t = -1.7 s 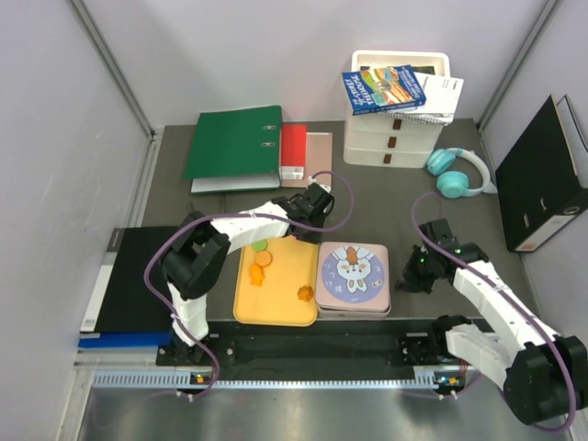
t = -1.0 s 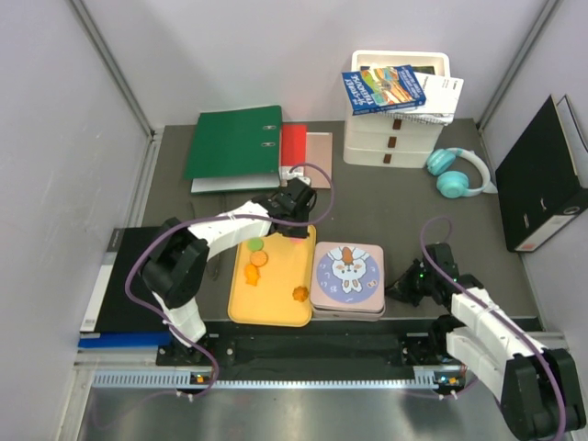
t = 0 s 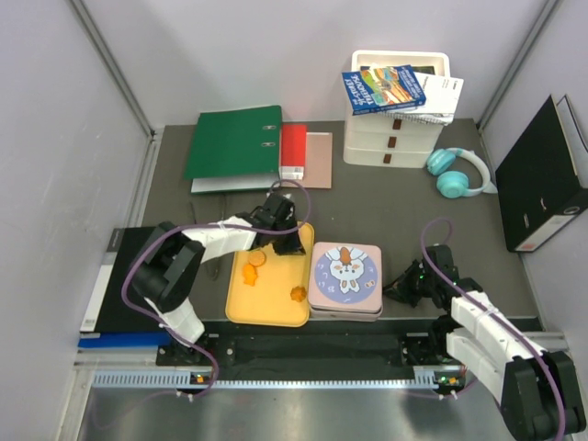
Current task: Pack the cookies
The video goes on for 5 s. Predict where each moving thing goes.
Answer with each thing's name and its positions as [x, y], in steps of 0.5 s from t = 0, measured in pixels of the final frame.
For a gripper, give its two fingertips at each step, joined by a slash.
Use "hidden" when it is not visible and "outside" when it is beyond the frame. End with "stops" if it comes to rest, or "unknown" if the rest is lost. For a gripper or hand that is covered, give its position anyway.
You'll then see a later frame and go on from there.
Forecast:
robot's left gripper: [304, 252]/[304, 252] [310, 242]/[310, 242] [313, 244]/[313, 244] [313, 246]/[313, 246] [302, 234]/[305, 232] [307, 235]/[308, 234] [314, 239]/[315, 239] [313, 244]/[313, 244] [296, 234]/[297, 234] [280, 232]/[280, 232] [293, 286]/[293, 286]
robot's right gripper: [381, 291]/[382, 291] [381, 291]/[381, 291] [381, 291]/[381, 291] [381, 291]/[381, 291] [381, 292]/[382, 292] [382, 292]/[382, 292] [381, 292]/[381, 292] [381, 292]/[381, 292] [390, 289]/[390, 289] [398, 237]/[398, 237] [379, 213]/[379, 213]

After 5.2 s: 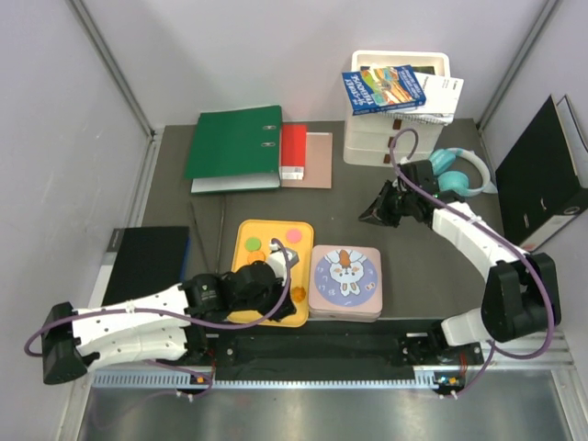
robot's left gripper: [295, 309]/[295, 309] [297, 309]/[297, 309] [298, 309]/[298, 309] [300, 306]/[300, 306] [303, 294]/[303, 294] [302, 306]/[302, 306] [308, 284]/[308, 284] [297, 311]/[297, 311] [311, 332]/[311, 332] [316, 317]/[316, 317] [316, 314]/[316, 314]
robot's right gripper: [359, 219]/[359, 219] [337, 265]/[337, 265] [339, 280]/[340, 280] [341, 284]/[341, 284] [341, 258]/[341, 258] [347, 215]/[347, 215] [363, 250]/[363, 250] [372, 250]/[372, 250] [371, 244]/[371, 244] stops

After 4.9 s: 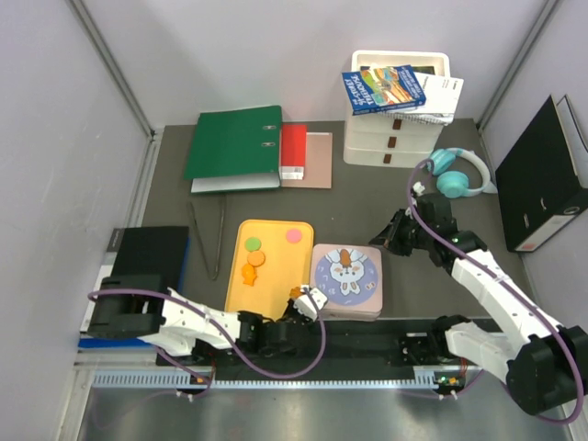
pink tin lid with bunny picture: [346, 278] [350, 266] [357, 250] [364, 241] [365, 241] [363, 242] [364, 237] stops
pink square cookie tin: [345, 283] [350, 271] [356, 256] [363, 247] [364, 247] [362, 248] [364, 243] stops
robot's left gripper: [314, 315]/[314, 315] [323, 300]/[323, 300] [327, 280]/[327, 280] [336, 272]/[336, 272] [333, 275]/[333, 275] [330, 270]/[330, 270] [330, 262]/[330, 262] [328, 244]/[328, 244] [319, 242]/[319, 242] [319, 251]/[319, 251] [323, 257]/[323, 257]
robot's right gripper: [371, 242]/[371, 242] [373, 236]/[373, 236] [378, 234]/[378, 234] [401, 226]/[401, 226] [403, 221]/[403, 221] [394, 231]/[394, 231] [397, 241]/[397, 241] [397, 261]/[397, 261] [405, 247]/[406, 247] [402, 240]/[402, 240] [399, 224]/[399, 225]

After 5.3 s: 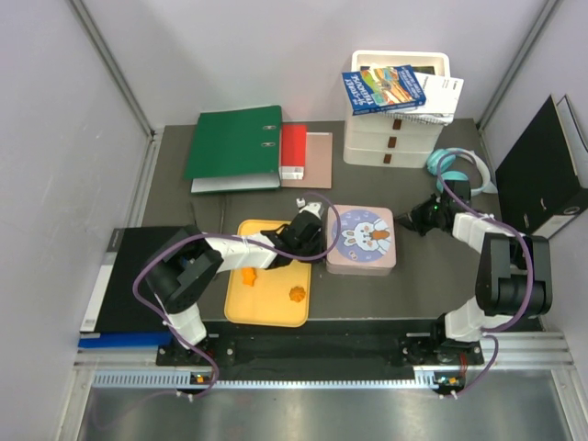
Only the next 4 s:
robot's left gripper: [325, 257]/[325, 257] [317, 253]/[317, 253] [314, 245]/[314, 245] [318, 241]/[318, 241] [321, 238]/[321, 238] [314, 224]/[315, 223] [340, 222]/[341, 222] [337, 258]/[337, 258] [325, 212]/[339, 214]
robot's right gripper: [396, 219]/[396, 219] [401, 205]/[402, 205] [360, 203]/[361, 205] [348, 223]/[349, 225] [346, 227]/[348, 229] [346, 228]/[347, 230] [346, 228]/[347, 230] [346, 227]/[347, 229] [350, 195]/[356, 201]

